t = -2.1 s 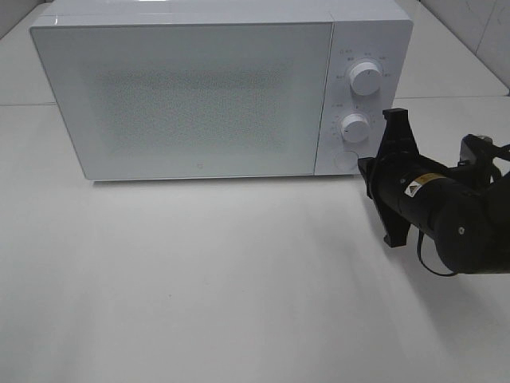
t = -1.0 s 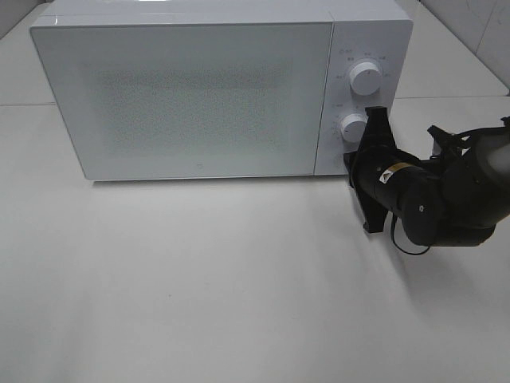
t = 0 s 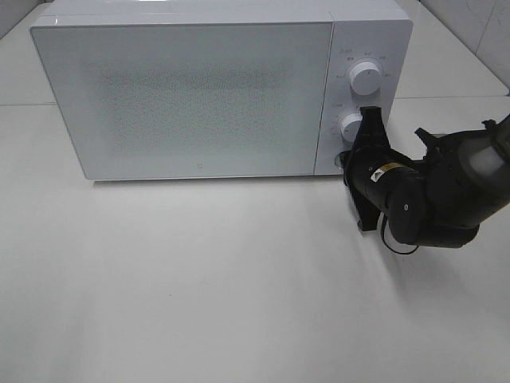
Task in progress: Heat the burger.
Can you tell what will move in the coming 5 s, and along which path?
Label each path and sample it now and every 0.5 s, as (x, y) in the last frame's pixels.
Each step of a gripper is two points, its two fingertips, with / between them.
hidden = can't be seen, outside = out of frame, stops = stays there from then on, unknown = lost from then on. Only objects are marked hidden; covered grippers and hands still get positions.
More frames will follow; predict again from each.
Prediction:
white microwave door: (190, 102) (182, 118) (155, 155) (126, 177) (119, 181) stops
right gripper: (341, 156)/(341, 160) (341, 156)/(341, 160) (341, 156)/(341, 160) (342, 156)/(342, 160) (344, 156)/(344, 161) (346, 158)/(346, 163) (341, 154)/(351, 185) (370, 160)/(373, 204) (425, 173)/(404, 212) (432, 159)/(414, 205) (417, 153)/(412, 219)

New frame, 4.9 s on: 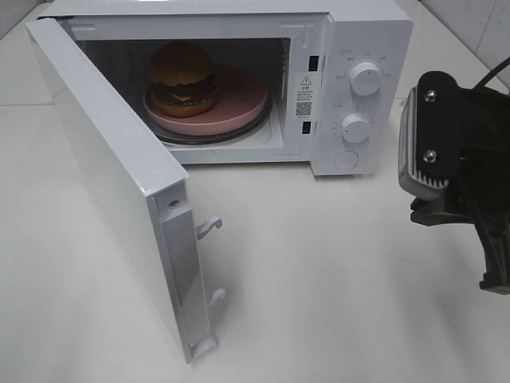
right gripper: (416, 152)/(411, 217) (422, 157)/(417, 225) (422, 158)/(417, 231) (414, 148)/(409, 224) (408, 128)/(403, 201) (356, 116)/(353, 184) (297, 113)/(297, 177) (262, 108)/(264, 169) (234, 101)/(236, 160) (214, 97)/(216, 155) (209, 97)/(209, 154)

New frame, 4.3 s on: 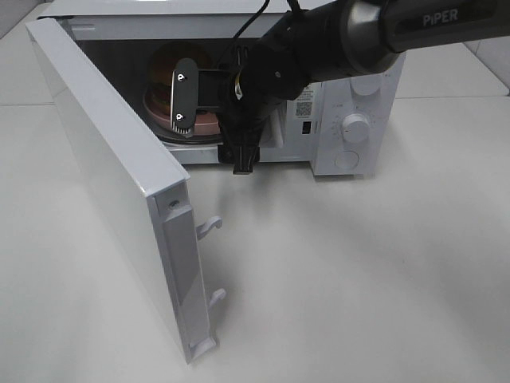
pink plate: (206, 100) (206, 100) (206, 100) (206, 100) (218, 106) (220, 109) (219, 114) (216, 120) (219, 124) (233, 135) (274, 144)
burger: (183, 80) (183, 80) (183, 80) (183, 80) (195, 85) (194, 90) (191, 98) (185, 109) (184, 115) (197, 122) (236, 125)
right gripper: (217, 97)/(219, 155) (211, 97)/(212, 154) (205, 97)/(205, 154) (199, 97)/(198, 153) (211, 113)/(210, 138) (222, 122)/(222, 133) (230, 126)/(230, 136) (236, 131)/(235, 141) (248, 135)/(246, 145) (271, 145)/(269, 154) (318, 158)/(316, 168)

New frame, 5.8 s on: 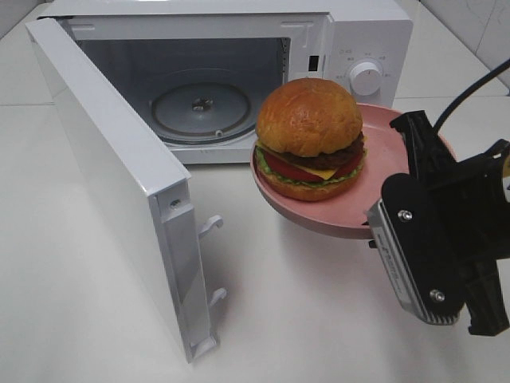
pink plate: (354, 170) (418, 177) (468, 185) (508, 194) hidden hidden hidden hidden hidden (508, 283) (508, 283)
burger: (310, 140) (379, 140) hidden hidden hidden hidden hidden hidden hidden hidden hidden
right gripper: (407, 192)/(405, 203) (465, 200)/(462, 211) outside outside outside outside outside (502, 279)/(499, 291) (496, 270)/(482, 289) (488, 259)/(460, 292) (483, 269)/(459, 308)

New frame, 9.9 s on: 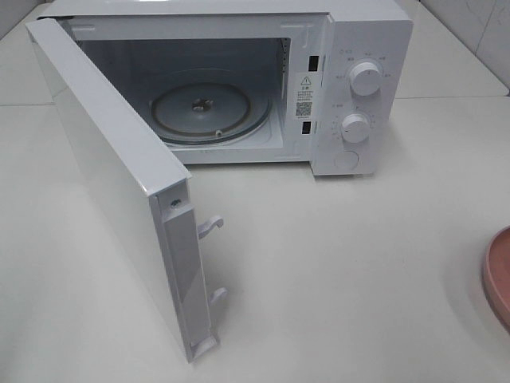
white microwave door: (119, 181) (119, 181) (119, 181) (119, 181) (119, 181) (129, 174) (172, 138) (189, 110) (189, 112) (189, 108) (190, 105)
left gripper: outside outside outside outside outside (47, 92)/(50, 100) (93, 90)/(96, 98) (130, 96)/(132, 105) (169, 92)/(172, 101) (209, 83)/(211, 92) (247, 80)/(249, 88)

